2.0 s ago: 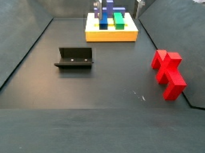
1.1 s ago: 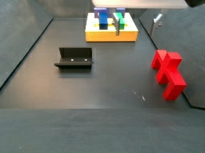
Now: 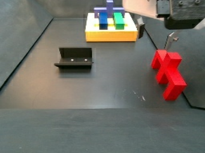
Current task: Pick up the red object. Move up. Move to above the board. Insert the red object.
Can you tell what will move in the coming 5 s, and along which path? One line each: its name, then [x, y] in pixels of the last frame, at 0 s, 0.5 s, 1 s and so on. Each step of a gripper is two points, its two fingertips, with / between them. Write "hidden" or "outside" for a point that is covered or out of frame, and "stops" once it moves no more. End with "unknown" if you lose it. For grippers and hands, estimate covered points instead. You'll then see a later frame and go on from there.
red three-pronged block: [168, 73] [168, 73] [168, 73] [168, 73] [168, 73] [168, 73] [168, 73] [168, 73] [169, 73] [169, 74] [171, 66]
gripper: [140, 37]/[165, 47] [148, 37]/[168, 50] [156, 41]/[173, 56] [164, 47]/[177, 65] [165, 49]/[174, 67] [164, 51]/[175, 69] [165, 52]/[176, 69] [167, 56]/[172, 64] [167, 56]/[172, 64] [168, 57]/[173, 65] [172, 48]/[177, 56]

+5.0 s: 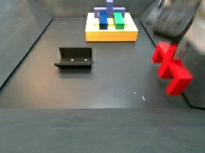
red three-pronged block: [171, 66] [177, 35] [183, 4] hidden hidden hidden hidden hidden hidden [109, 0] [110, 2]
gripper: [172, 48]/[177, 56] [191, 8]/[201, 14] outside outside outside outside outside outside outside outside outside

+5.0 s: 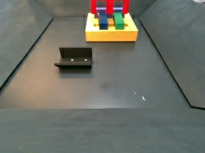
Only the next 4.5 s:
red three-pronged block: [110, 2] [110, 5] [111, 7] [111, 8] [112, 8] [112, 10] [112, 11] [111, 13] [111, 14] [112, 16]
gripper: outside outside outside outside outside [107, 0]/[116, 0] [108, 2]/[116, 2] [106, 4]/[115, 4] [106, 6]/[115, 6] [107, 8]/[116, 7]

